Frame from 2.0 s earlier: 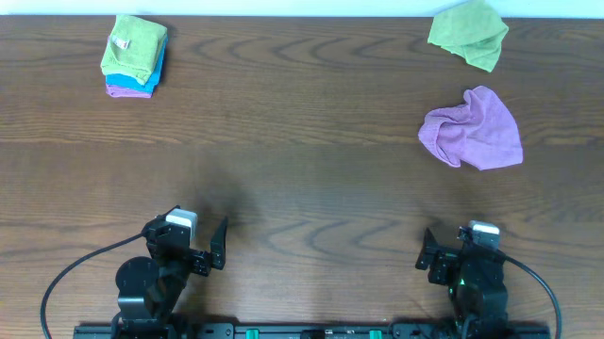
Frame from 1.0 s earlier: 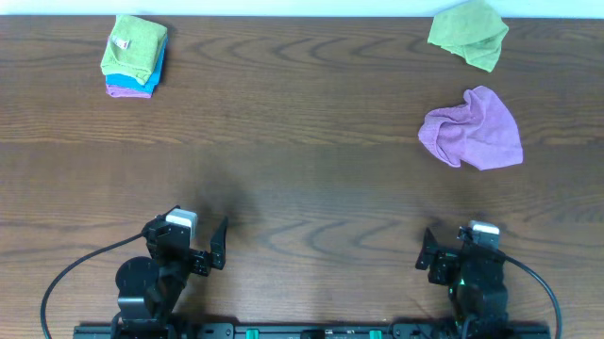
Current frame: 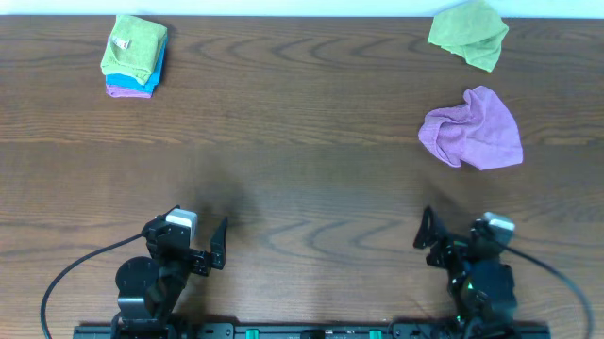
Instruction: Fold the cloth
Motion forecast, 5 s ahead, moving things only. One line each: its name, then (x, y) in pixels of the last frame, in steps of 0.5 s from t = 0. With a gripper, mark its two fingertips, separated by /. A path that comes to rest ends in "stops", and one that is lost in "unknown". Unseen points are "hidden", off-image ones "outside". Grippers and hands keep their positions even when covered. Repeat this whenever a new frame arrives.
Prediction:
purple cloth: (474, 132) (474, 132) (474, 132) (474, 132) (474, 132) (474, 132) (474, 132) (462, 133) (427, 135) (345, 151) (264, 168)
robot's right gripper: (428, 206)/(469, 219) (436, 181)/(463, 190) (399, 162)/(436, 176) (409, 140)/(452, 152) (415, 144)/(462, 151) (415, 144)/(458, 148) (423, 149)/(442, 151) (431, 154)/(431, 154) (390, 100)/(390, 100) (332, 84)/(348, 80) (368, 117)/(420, 110)

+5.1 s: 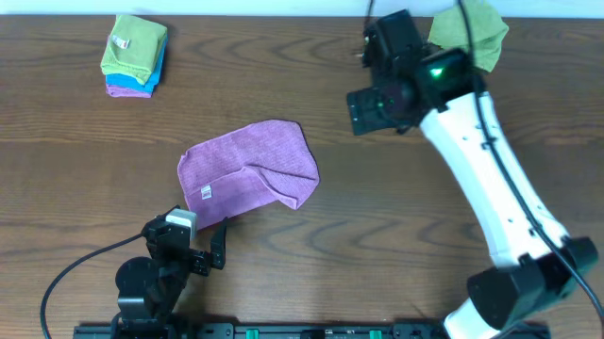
purple cloth: (247, 171) (247, 171) (247, 171) (247, 171) (248, 173) (251, 178) (255, 183) (255, 183) (255, 183) (260, 180) (325, 155)
robot's right gripper: (354, 119)/(391, 112) (304, 182)/(307, 180) (283, 218)/(294, 205) (289, 204)/(300, 191) (295, 207)/(295, 207) (323, 231)/(332, 225) (312, 202)/(312, 202) (274, 145)/(274, 145) (283, 151)/(283, 151) (300, 150)/(300, 150) (369, 138)/(369, 138)

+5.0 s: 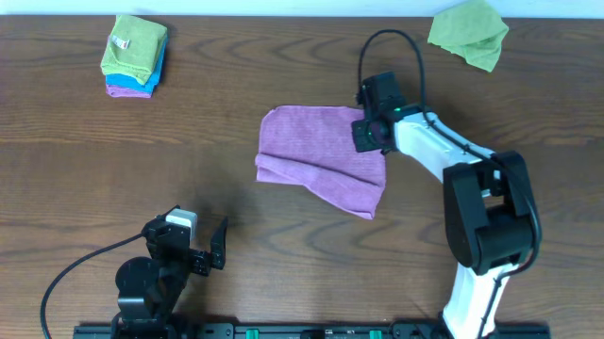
robot's left gripper: (181, 209)/(225, 220) (181, 209)/(225, 220) (180, 209)/(225, 220) (214, 220)/(248, 231) (214, 203)/(238, 207) (224, 178)/(249, 174) (239, 162)/(273, 162) (246, 155)/(278, 155) (252, 158)/(283, 159) (258, 166)/(280, 165) (252, 167)/(263, 165)
robot's right gripper: (369, 138)/(369, 138) (347, 138)/(387, 134) (401, 87)/(403, 87) (394, 150)/(394, 150) (400, 174)/(400, 174) (400, 174)/(400, 174) (404, 174)/(404, 174) (406, 180)/(406, 180) stops

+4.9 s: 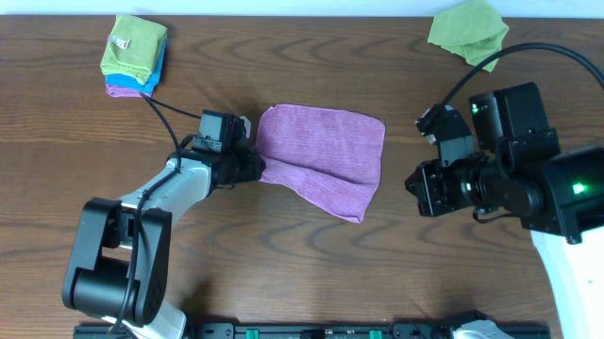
purple cloth: (322, 157) (323, 158) (323, 158) (323, 158) (323, 158) (323, 158) (323, 158) (323, 158) (320, 163) (318, 168) (315, 175)
robot's left gripper: (251, 167)/(263, 165) (257, 168)/(268, 166) (259, 165)/(271, 163) (254, 162)/(272, 159) (241, 157)/(262, 154) (246, 158)/(266, 155) (259, 160)/(271, 158) (264, 159)/(265, 158) (264, 175)/(265, 175) (245, 227)/(262, 219) (232, 220)/(265, 206)

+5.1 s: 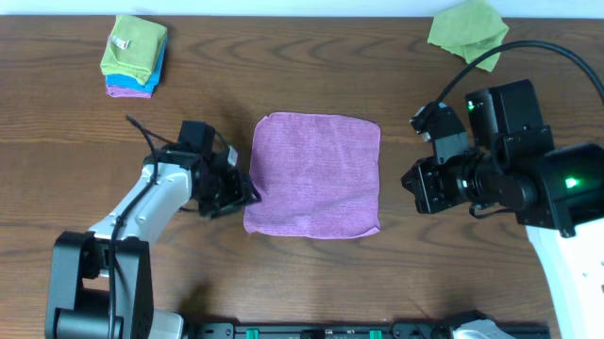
robot's left gripper: (244, 205)/(259, 199) (273, 166)/(273, 166) (272, 149)/(273, 149) (272, 146)/(273, 146) (272, 146)/(272, 146) (272, 145)/(272, 145) (242, 158)/(243, 157) (232, 215)/(233, 215) (238, 230)/(247, 227) (244, 226)/(252, 224) (252, 224)/(252, 224)
robot's right gripper: (404, 182)/(404, 182) (383, 202)/(383, 202) (371, 224)/(371, 224) (365, 228)/(365, 228) (362, 241)/(362, 241) (363, 241)/(363, 241) (355, 213)/(355, 213) (389, 220)/(389, 220) (381, 237)/(388, 237) (380, 233)/(387, 234) (383, 238)/(390, 240)

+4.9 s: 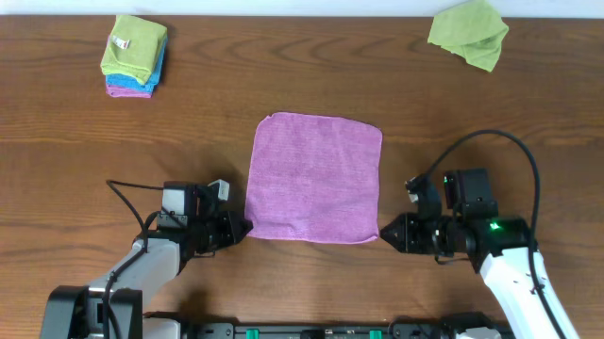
purple cloth: (313, 179) (313, 179) (314, 179) (316, 181) (318, 183) (314, 180) (311, 177) (311, 170) (320, 167) stops
robot's left gripper: (250, 226)/(251, 226) (253, 223)/(254, 222) (253, 223)/(254, 222) (257, 222)/(257, 221) (259, 221)/(260, 220) (249, 233)/(249, 232) (241, 190)/(242, 190) (245, 144)/(246, 144) (249, 139)/(250, 139) (246, 130)/(247, 130) (249, 154)/(272, 147)
robot's right gripper: (382, 234)/(387, 235) (380, 240)/(390, 245) (368, 233)/(377, 239) (369, 241)/(369, 241) (382, 233)/(382, 233) (391, 237)/(391, 237) (384, 197)/(384, 197) (387, 165)/(387, 165) (398, 154)/(398, 154) (392, 149)/(392, 149) (392, 161)/(392, 161)

